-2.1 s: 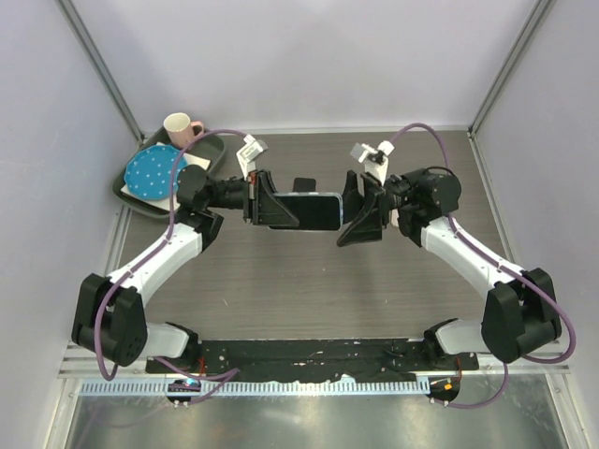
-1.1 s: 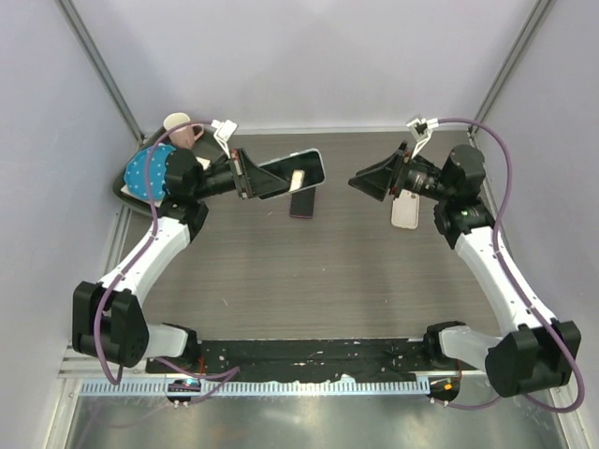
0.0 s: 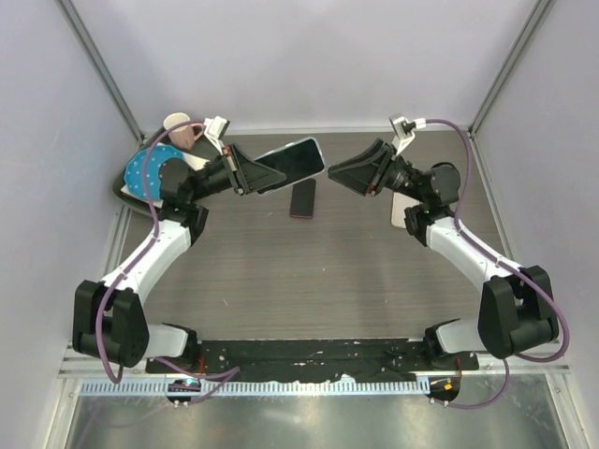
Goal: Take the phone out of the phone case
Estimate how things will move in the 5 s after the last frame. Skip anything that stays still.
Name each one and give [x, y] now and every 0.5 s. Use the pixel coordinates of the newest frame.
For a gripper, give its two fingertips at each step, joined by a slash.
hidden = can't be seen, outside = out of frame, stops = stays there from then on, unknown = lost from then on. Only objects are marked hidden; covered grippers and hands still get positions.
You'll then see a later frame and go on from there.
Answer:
black phone in clear case: [288, 166] [286, 166] [286, 167] [286, 168] [287, 170] [288, 179] [295, 198] [299, 215] [299, 214] [299, 211] [299, 204]
robot's left gripper: [285, 173]/[285, 173] [284, 173]/[283, 173] [283, 175]/[283, 175] [283, 175]/[283, 175] [283, 178]/[283, 178] [287, 187]/[286, 188] [294, 210]/[293, 212] [296, 222]/[294, 223] [297, 223]/[295, 224] [299, 220]/[297, 221] [299, 217]/[297, 220]
robot's right gripper: [330, 173]/[329, 168] [324, 169]/[324, 165] [325, 169]/[324, 164] [319, 172]/[317, 169] [318, 175]/[317, 173] [320, 188]/[318, 186] [326, 224]/[323, 221] [326, 243]/[323, 239] [324, 243]/[321, 239] [323, 238]/[319, 234] [327, 243]/[317, 230]

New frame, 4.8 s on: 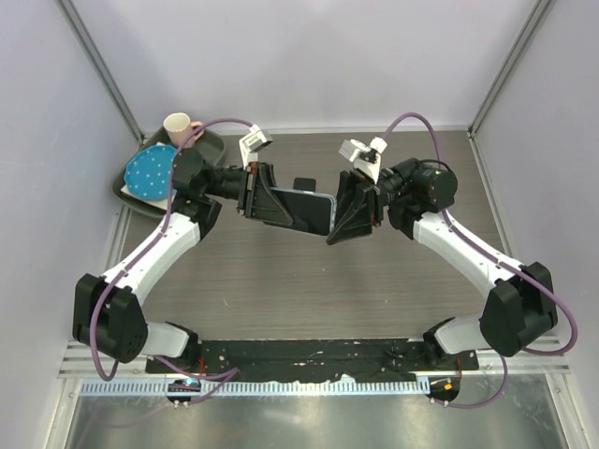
black phone in clear case: [299, 211] [299, 189] [278, 167] [280, 163] [280, 162] [281, 165] [281, 165] [281, 166] [277, 166] [279, 176] [288, 198]
robot's left gripper: [299, 219]/[297, 221] [293, 195]/[293, 197] [278, 170]/[279, 170] [278, 165]/[279, 165] [278, 165]/[279, 166] [278, 168]/[278, 168] [278, 168]/[278, 168] [278, 168]/[278, 169] [277, 170]/[277, 171] [278, 176]/[278, 178] [288, 205]/[286, 208]
robot's right gripper: [325, 241]/[319, 234] [314, 215]/[318, 198] [322, 197]/[330, 184] [319, 180]/[323, 176] [318, 170]/[319, 167] [318, 166]/[317, 163] [317, 168]/[316, 165] [315, 170]/[315, 170] [312, 170]/[312, 170] [312, 178]/[311, 177] [323, 225]/[322, 224]

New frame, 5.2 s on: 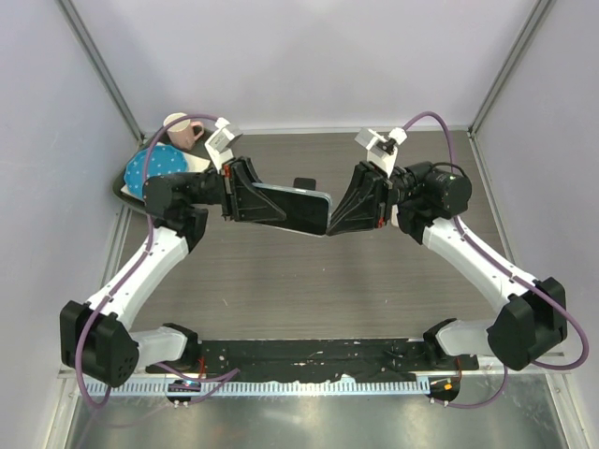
black phone in clear case: [292, 209] [292, 213] [289, 183] [289, 177] [287, 171] [285, 168] [285, 168] [285, 176] [285, 183] [289, 186] [294, 185]
robot's left gripper: [290, 208]/[288, 211] [292, 215]/[290, 218] [287, 184]/[286, 185] [286, 180]/[286, 181] [283, 173]/[283, 174] [283, 171]/[283, 172] [283, 171]/[283, 172] [282, 177]/[282, 179] [285, 185]/[285, 186] [287, 191]/[287, 192] [292, 190]/[292, 190]
robot's right gripper: [325, 230]/[324, 229] [324, 238]/[323, 237] [317, 199]/[313, 185] [317, 172]/[317, 163] [319, 180]/[320, 169] [312, 183]/[312, 174] [308, 184]/[307, 180] [306, 196]/[305, 193] [307, 207]/[305, 204] [311, 215]/[309, 212] [318, 213]/[315, 209]

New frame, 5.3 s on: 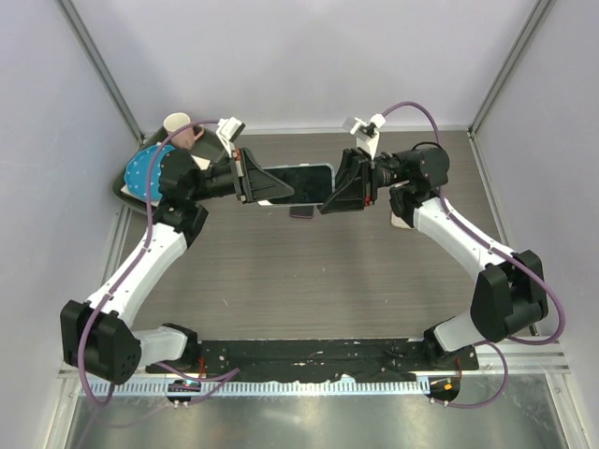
black phone in clear case: [297, 184] [302, 194] [306, 197] [311, 194] [309, 193] [307, 193] [301, 193] [294, 197] [296, 206] [299, 214] [290, 208]
robot's left gripper: [293, 188]/[293, 187] [301, 199]/[300, 199] [304, 204]/[304, 203] [309, 202]/[309, 201] [307, 199]/[306, 198] [306, 201]/[305, 200] [304, 205]/[303, 204] [297, 211]/[296, 210] [292, 225]/[290, 222] [292, 209]/[294, 208] [277, 194]/[279, 194]
robot's right gripper: [320, 210]/[317, 206] [328, 219]/[325, 215] [332, 224]/[329, 220] [335, 219]/[332, 215] [339, 222]/[330, 211] [335, 219]/[332, 215] [332, 223]/[328, 218] [318, 227]/[314, 222] [310, 233]/[306, 229] [341, 219]/[332, 206] [355, 167]/[365, 151]

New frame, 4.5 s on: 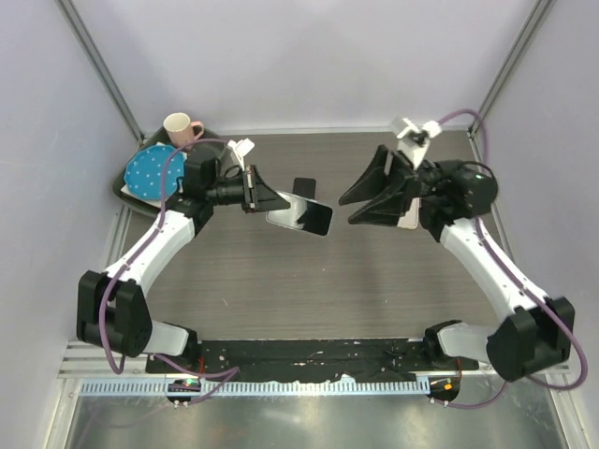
black phone in clear case: [299, 214] [289, 208] [286, 199] [289, 189] [287, 181] [285, 176] [283, 175] [282, 175] [283, 177] [284, 180] [285, 183]
robot's left gripper: [289, 206]/[290, 205] [276, 196]/[278, 196] [280, 179]/[280, 180] [274, 175]/[273, 177] [268, 167]/[268, 169] [267, 166]/[266, 168] [265, 166]/[265, 167] [264, 165]/[263, 166] [266, 169]/[266, 170] [267, 170]/[267, 172] [269, 176]/[269, 177]
robot's right gripper: [349, 214]/[341, 197] [353, 174]/[366, 159] [355, 174]/[372, 161] [345, 188]/[349, 176] [335, 202]/[336, 189] [323, 193]/[325, 184] [320, 190]/[321, 182] [319, 188]/[319, 186] [320, 190]/[319, 188] [320, 194]/[319, 192] [321, 198]/[320, 196]

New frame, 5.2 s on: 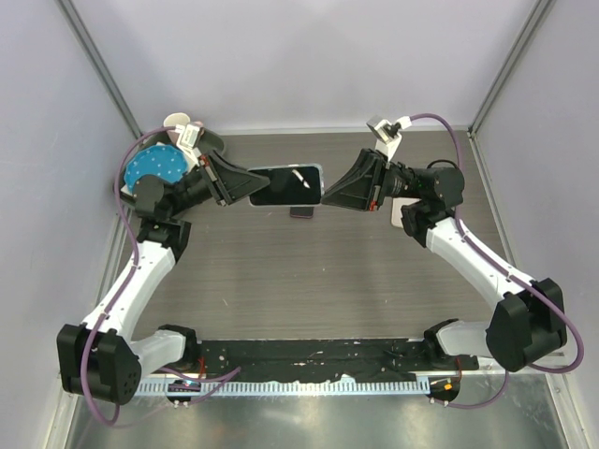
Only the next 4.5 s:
black phone in clear case: [285, 185] [285, 187] [285, 189] [285, 190] [285, 191] [290, 192] [300, 192] [305, 193] stops
robot's left gripper: [269, 176]/[270, 177] [269, 180]/[269, 181] [268, 182]/[268, 182] [268, 180]/[268, 181] [269, 183]/[269, 184] [271, 188]/[271, 192] [268, 188]/[266, 193] [266, 190]/[266, 191] [266, 195]/[266, 196] [269, 185]/[269, 185]
robot's right gripper: [321, 199]/[320, 197] [319, 203]/[318, 201] [319, 200]/[319, 197] [313, 195]/[314, 185] [296, 189]/[296, 188] [303, 192]/[303, 190] [318, 189]/[318, 187] stops

